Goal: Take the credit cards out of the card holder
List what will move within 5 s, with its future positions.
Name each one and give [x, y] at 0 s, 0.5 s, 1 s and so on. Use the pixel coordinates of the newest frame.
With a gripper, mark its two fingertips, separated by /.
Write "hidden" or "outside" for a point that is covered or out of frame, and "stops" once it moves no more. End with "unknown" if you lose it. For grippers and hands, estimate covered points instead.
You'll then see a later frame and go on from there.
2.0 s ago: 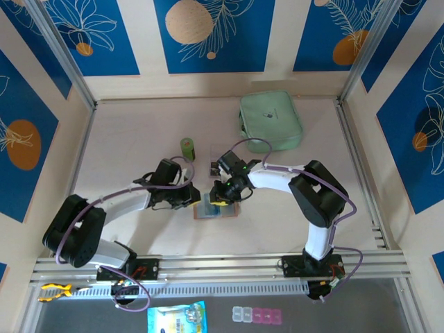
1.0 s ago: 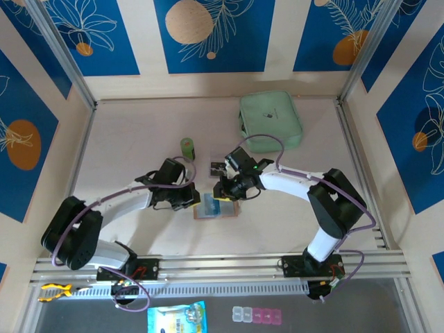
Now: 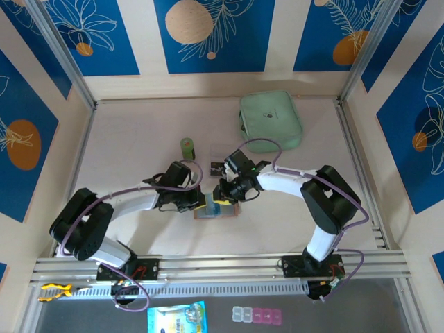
blue credit card: [212, 205] [212, 205] [212, 205] [212, 205] [212, 205] [218, 203] [222, 203] [222, 203] [223, 200] [226, 185] [228, 166]
robot's left gripper: [205, 204]/[205, 204] [203, 205]/[203, 205] [203, 207]/[203, 207] [203, 207]/[203, 207] [203, 207]/[203, 207] [203, 207]/[203, 207] [202, 207]/[202, 207] [202, 207]/[202, 207] [203, 207]/[203, 207] [202, 198]/[203, 198] [192, 191]/[194, 190]
robot's right gripper: [215, 200]/[220, 201] [216, 200]/[221, 201] [217, 202]/[221, 203] [217, 203]/[220, 204] [219, 202]/[220, 203] [227, 201]/[227, 201] [228, 200]/[228, 200] [225, 200]/[227, 201] [225, 199]/[226, 199] [230, 184]/[230, 184] [233, 168]/[233, 167]

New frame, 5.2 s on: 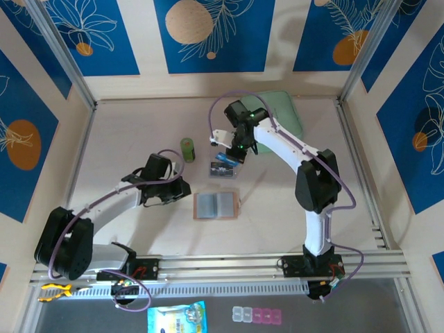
robot's left gripper: [188, 193]/[190, 192] [183, 194]/[185, 193] [180, 197]/[182, 196] [179, 198]/[181, 197] [179, 198]/[181, 197] [179, 198]/[181, 197] [179, 198]/[181, 197] [184, 197]/[186, 196] [186, 197]/[188, 196] [186, 198]/[189, 196] [190, 201]/[192, 200]
robot's right gripper: [232, 158]/[232, 158] [227, 148]/[227, 148] [228, 157]/[228, 157] [227, 157]/[227, 154] [226, 149]/[227, 147] [226, 153]/[228, 149] [224, 149]/[226, 145] [220, 181]/[224, 180] [220, 181]/[227, 181] [221, 173]/[227, 173] [223, 167]/[224, 167]

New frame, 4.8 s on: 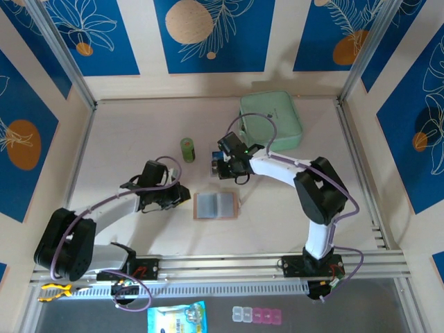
robot's left gripper: [188, 199]/[191, 198] [191, 201]/[193, 200] [193, 202]/[195, 201] [194, 208]/[195, 207] [195, 207]/[196, 207] [195, 209]/[196, 208] [195, 209]/[195, 209] [195, 209]/[195, 209] [195, 209]/[195, 209] [193, 209]/[194, 209] [199, 202]/[203, 200]
robot's right gripper: [223, 173]/[225, 172] [230, 165]/[231, 165] [243, 175]/[243, 175] [222, 196]/[223, 197] [208, 200]/[213, 201] [202, 201]/[210, 203] [205, 203]/[214, 205] [206, 200]/[214, 201] [202, 205]/[210, 206] [208, 203]/[216, 205] [210, 204]/[218, 206]

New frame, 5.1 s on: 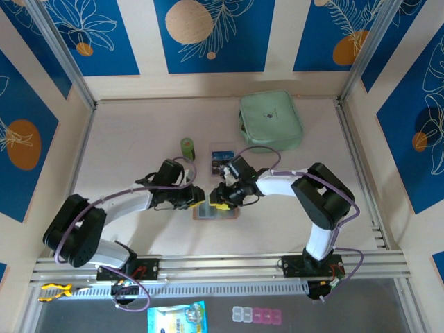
robot's left gripper: [201, 202]/[205, 200] [205, 208]/[209, 206] [210, 201]/[214, 198] [224, 199]/[232, 196] [219, 199]/[227, 195] [197, 202]/[201, 200] [198, 207]/[199, 207] [198, 207]/[199, 207] [197, 208]/[199, 207] [196, 209]/[197, 208] [203, 201]/[203, 201]
robot's right gripper: [211, 203]/[218, 206] [212, 202]/[218, 205] [216, 194]/[223, 197] [234, 190]/[241, 193] [231, 191]/[238, 194] [213, 197]/[219, 198] [208, 201]/[214, 203] [207, 203]/[213, 205] [208, 203]/[214, 204] [209, 202]/[216, 203] [211, 200]/[218, 202]

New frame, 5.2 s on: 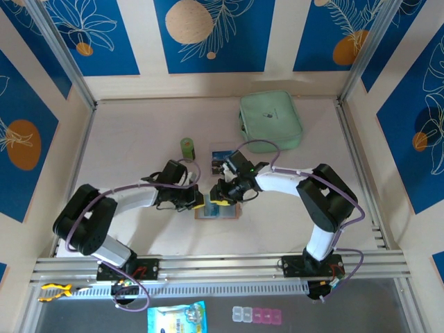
blue credit card: [212, 206] [212, 206] [212, 206] [212, 206] [215, 205] [222, 201] [226, 190] [228, 171] [227, 154] stops
robot's left gripper: [204, 204]/[204, 204] [203, 207]/[203, 207] [203, 207]/[203, 207] [203, 207]/[203, 207] [203, 207]/[203, 207] [203, 207]/[203, 207] [201, 202]/[202, 202] [197, 202]/[197, 202] [192, 202]/[192, 201] stops
robot's right gripper: [212, 200]/[218, 202] [214, 202]/[220, 204] [216, 204]/[221, 205] [216, 204]/[219, 205] [217, 202]/[218, 203] [226, 200]/[227, 200] [228, 186]/[229, 186] [235, 175]/[235, 175] [231, 150]/[231, 150] [228, 150]/[228, 149] [229, 154]/[229, 150]

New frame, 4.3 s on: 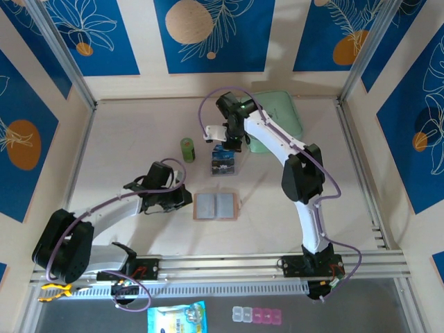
robot's left gripper: [191, 201]/[191, 201] [189, 205]/[190, 205] [192, 204]/[193, 203] [196, 204]/[196, 204] [196, 207]/[196, 207] [196, 208]/[196, 208] [195, 208]/[195, 208] [195, 208]/[195, 208] [193, 202]/[195, 201] [203, 202]/[206, 201] [207, 204]/[210, 203]
robot's right gripper: [228, 147]/[228, 147] [228, 152]/[228, 148] [225, 151]/[227, 147] [218, 176]/[222, 176] [203, 192]/[209, 193] [200, 203]/[204, 204] [203, 207]/[207, 208] [211, 206]/[215, 207] stops

